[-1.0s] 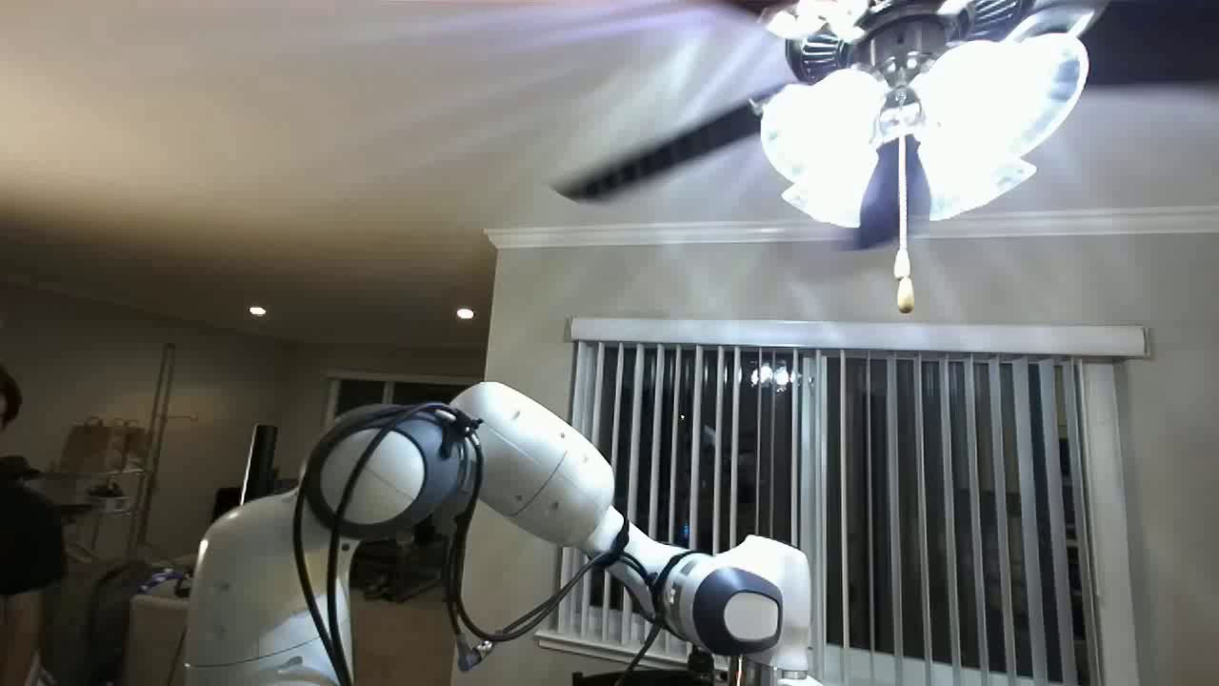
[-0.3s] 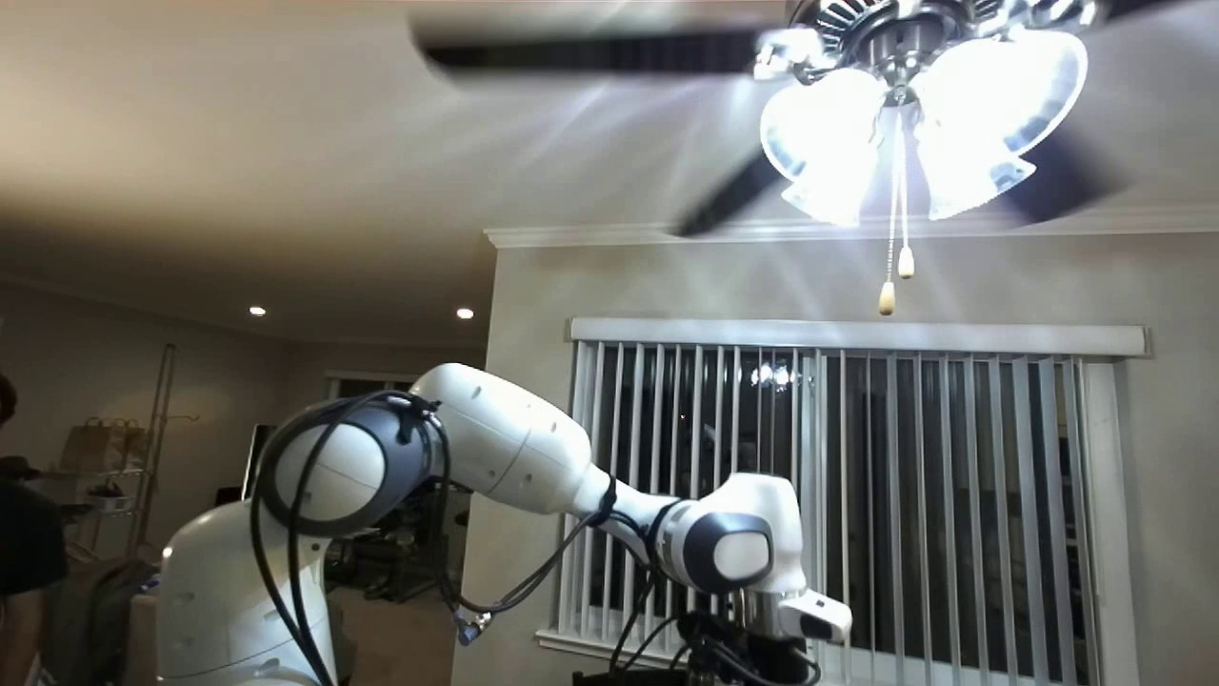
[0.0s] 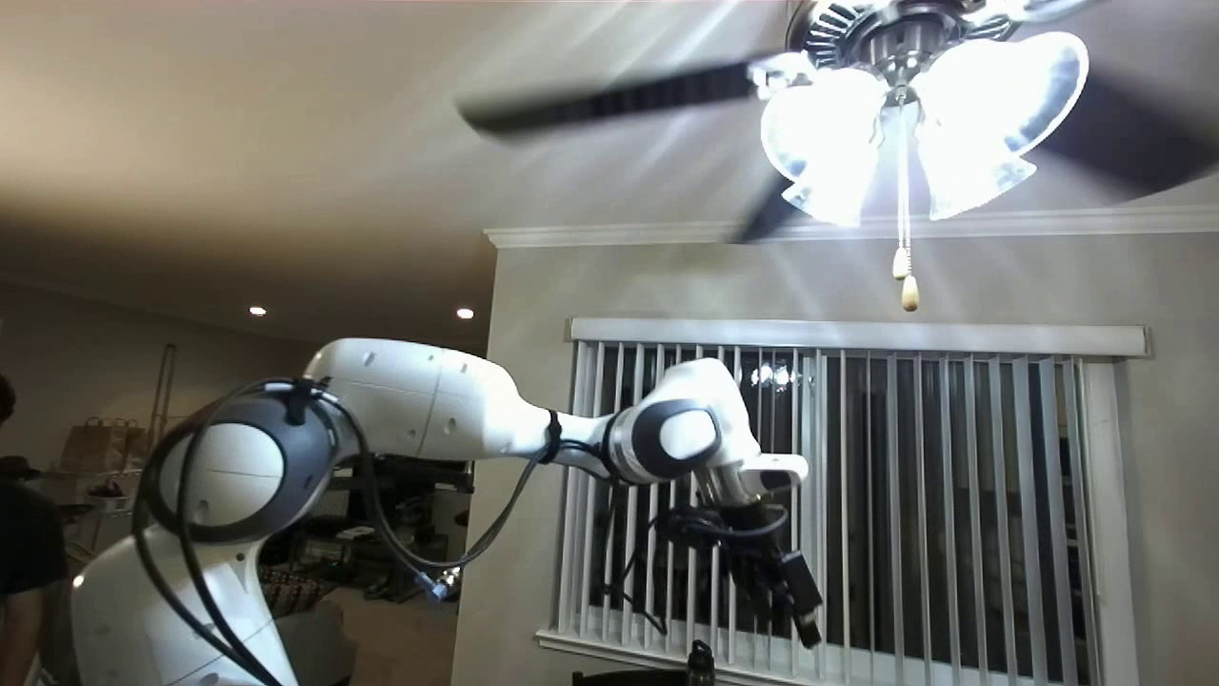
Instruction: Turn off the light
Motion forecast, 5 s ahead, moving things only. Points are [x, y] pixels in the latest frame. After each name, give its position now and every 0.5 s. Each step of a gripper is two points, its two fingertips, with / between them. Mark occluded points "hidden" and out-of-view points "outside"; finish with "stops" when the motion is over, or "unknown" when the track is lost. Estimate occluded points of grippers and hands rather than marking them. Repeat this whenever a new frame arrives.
gripper: [810, 647]/[769, 626] [787, 434]/[750, 447] [850, 331]/[815, 356] [870, 297]/[836, 324] [879, 279]/[848, 310] [890, 234]/[871, 273] [906, 275]/[886, 309] [923, 279]/[904, 302] [926, 283]/[917, 293] [929, 281]/[924, 286] [952, 288]/[948, 293]

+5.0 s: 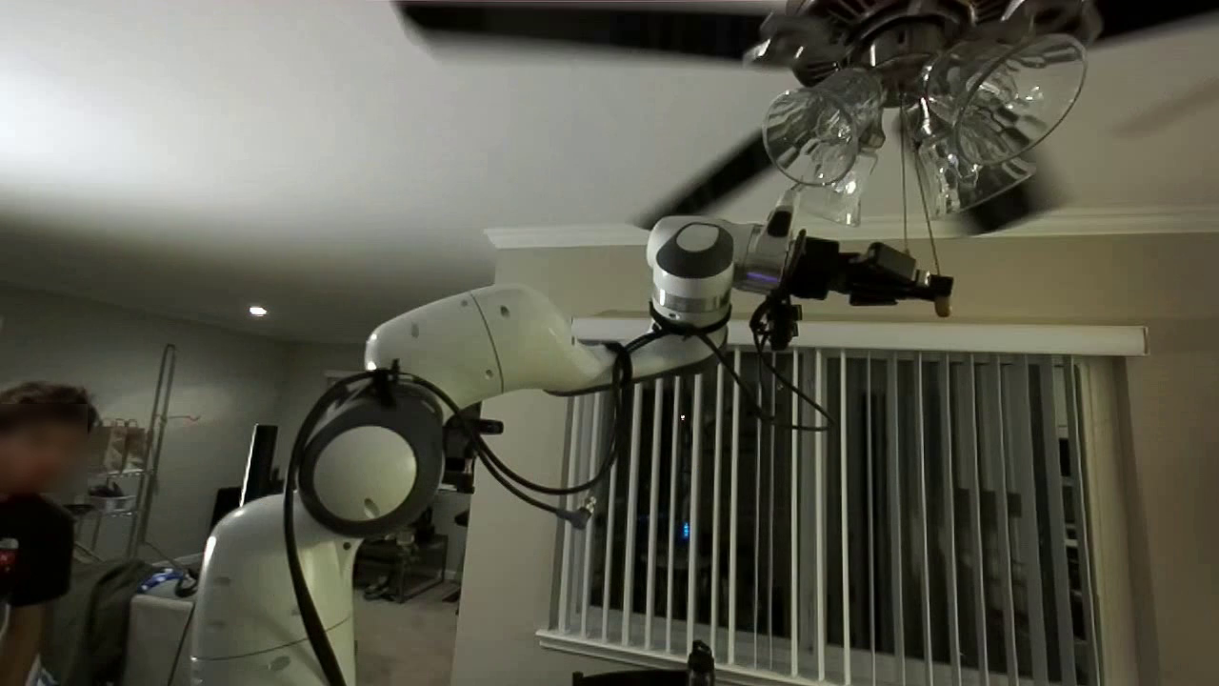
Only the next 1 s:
gripper: [952, 288]/[948, 293] [953, 287]/[943, 298] [964, 323]/[942, 345]

